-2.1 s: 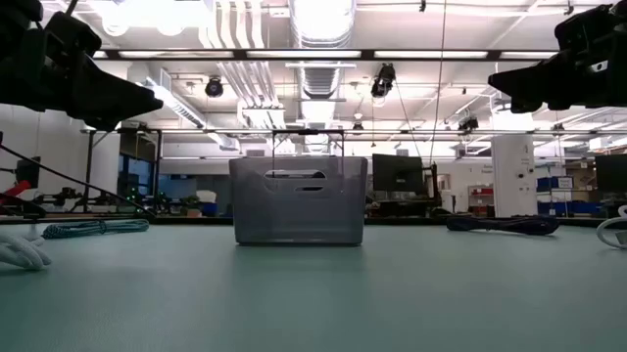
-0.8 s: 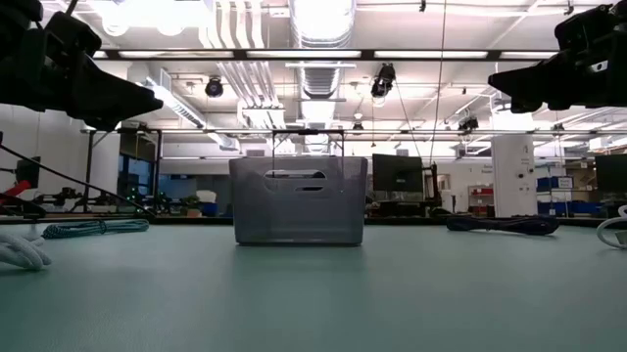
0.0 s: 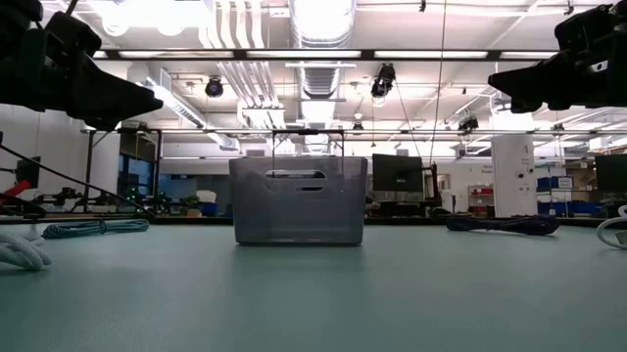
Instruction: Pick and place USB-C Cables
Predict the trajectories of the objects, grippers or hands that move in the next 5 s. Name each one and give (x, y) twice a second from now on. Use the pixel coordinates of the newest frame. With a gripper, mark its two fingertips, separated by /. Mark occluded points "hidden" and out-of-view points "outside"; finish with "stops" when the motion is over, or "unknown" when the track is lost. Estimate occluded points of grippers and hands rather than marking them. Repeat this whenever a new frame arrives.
robot's left gripper: (160, 111)/(153, 105) (162, 102)/(155, 95) (164, 54)/(157, 35) (169, 63)/(163, 42) (177, 71)/(174, 51) (188, 86)/(189, 67) (158, 160)/(170, 150) (121, 201)/(137, 200) (97, 220)/(111, 226) (93, 224)/(107, 231) (96, 227)/(103, 230)
robot's right gripper: (489, 94)/(489, 94) (489, 94)/(489, 94) (489, 93)/(489, 94) (490, 89)/(489, 90) (490, 87)/(489, 88) (491, 62)/(491, 63) (495, 44)/(494, 45) stops

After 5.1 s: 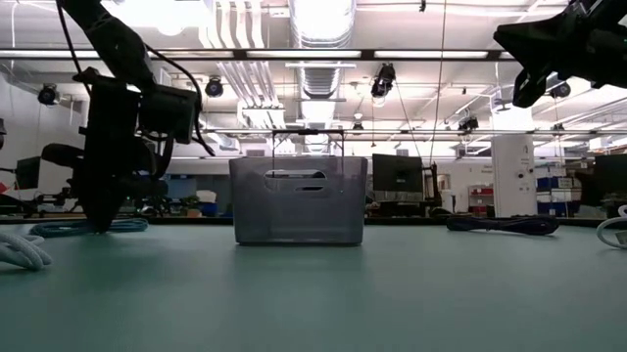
teal bundled cable: (89, 228) (107, 218) (151, 183) (206, 128) (252, 104) (295, 102) (305, 111) (317, 122) (323, 142) (317, 172) (315, 195)
robot's left gripper: (97, 227)/(99, 229) (102, 225)/(104, 226) (161, 183)/(163, 184) (214, 124)/(216, 123) (276, 95)/(278, 95) (300, 102)/(301, 102) (302, 110)/(300, 110) (313, 134)/(310, 135) (319, 146)/(317, 146) (315, 169)/(313, 170) (314, 191)/(312, 192)

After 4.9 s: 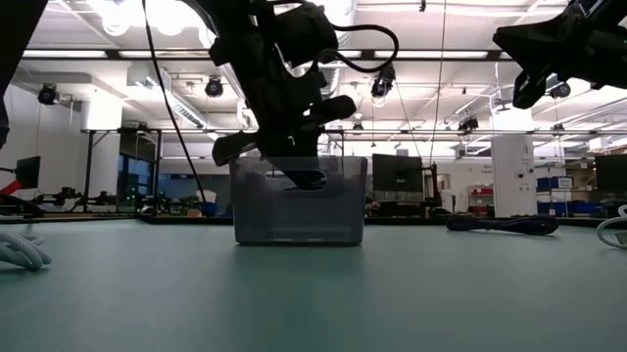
teal bundled cable: (315, 195) (315, 198) (312, 213) (312, 214) (312, 220) (310, 227) stops
robot's left gripper: (314, 190)/(312, 191) (314, 192)/(312, 193) (311, 204)/(309, 205) (313, 203)/(311, 205) (313, 203)/(310, 204) (324, 190)/(312, 198) (339, 95)/(330, 102) (311, 56)/(302, 54) (191, 110)/(173, 103) (112, 145)/(86, 139) (110, 143)/(83, 137)
robot's right gripper: (492, 48)/(491, 49) (492, 48)/(491, 49) (492, 48)/(491, 49) (492, 48)/(491, 49) (492, 48)/(491, 49) (492, 48)/(491, 49) (491, 48)/(490, 49) (489, 50)/(488, 51) (494, 34)/(493, 35) (495, 32)/(494, 33) (499, 27)/(498, 28)

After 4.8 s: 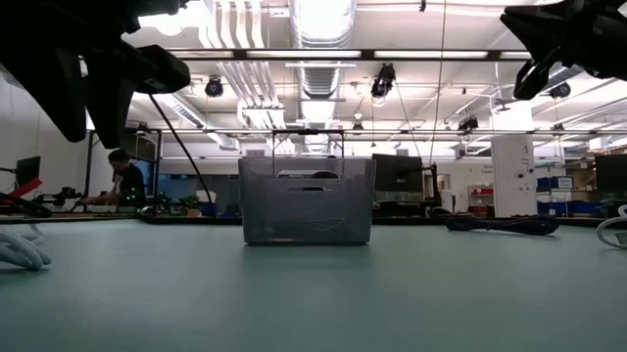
robot's left gripper: (110, 143)/(84, 137) (114, 142)/(87, 136) (150, 118)/(130, 115) (154, 108)/(136, 105) (154, 128)/(137, 128) (181, 120)/(168, 124) (187, 117)/(176, 122) (187, 117)/(176, 122) (187, 118)/(175, 122) (186, 118)/(175, 123) (197, 94)/(189, 100)
robot's right gripper: (498, 27)/(498, 28) (489, 44)/(488, 45) (461, 81)/(460, 82) (452, 100)/(452, 101) (478, 129)/(479, 130) (534, 142)/(535, 143) outside outside outside outside outside

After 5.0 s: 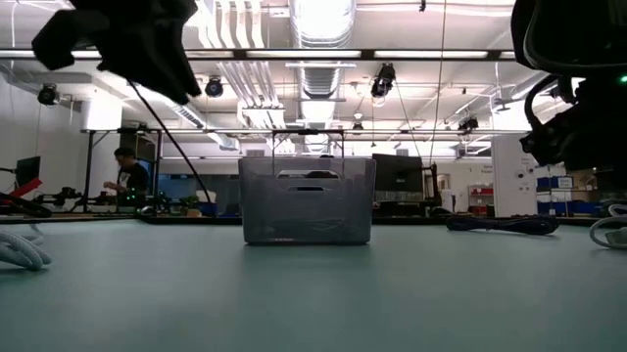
white coiled cable: (613, 230) (609, 227) (521, 152) (431, 95) (364, 79) (340, 90) (315, 100) (304, 120) (302, 145) (304, 183) (305, 194)
robot's left gripper: (197, 94)/(189, 100) (183, 57)/(178, 59) (180, 51)/(175, 50) stops
robot's right gripper: outside outside (536, 184)/(537, 185) (410, 88)/(411, 88) (336, 64)/(336, 64) (320, 49)/(321, 50) (308, 90)/(309, 91) (292, 108)/(293, 109) (289, 133)/(290, 133) (287, 177)/(289, 177) (287, 186)/(288, 186)

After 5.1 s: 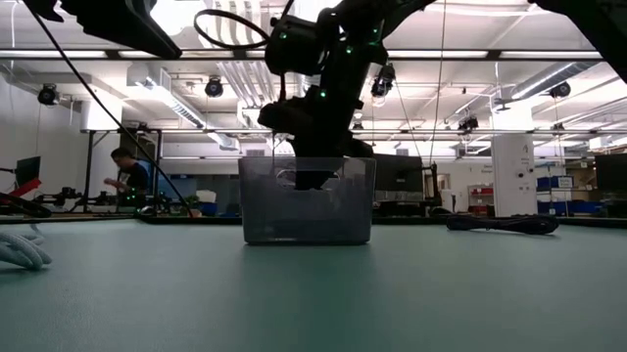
white coiled cable: (306, 195) (306, 195) (305, 201) (305, 208) stops
robot's left gripper: (179, 53)/(175, 53) (179, 53)/(175, 53) (179, 53)/(174, 54) (180, 52)/(175, 52) (197, 37)/(192, 32) (177, 100)/(167, 91) (63, 137)/(39, 118) outside outside outside outside
robot's right gripper: (287, 186)/(288, 186) (287, 186)/(289, 186) (285, 186)/(291, 187) (285, 166)/(294, 169) (283, 111)/(289, 117) (296, 93)/(299, 101) (310, 57)/(311, 65) (323, 59)/(323, 66) (333, 51)/(331, 59) outside/(340, 10) outside/(340, 8)

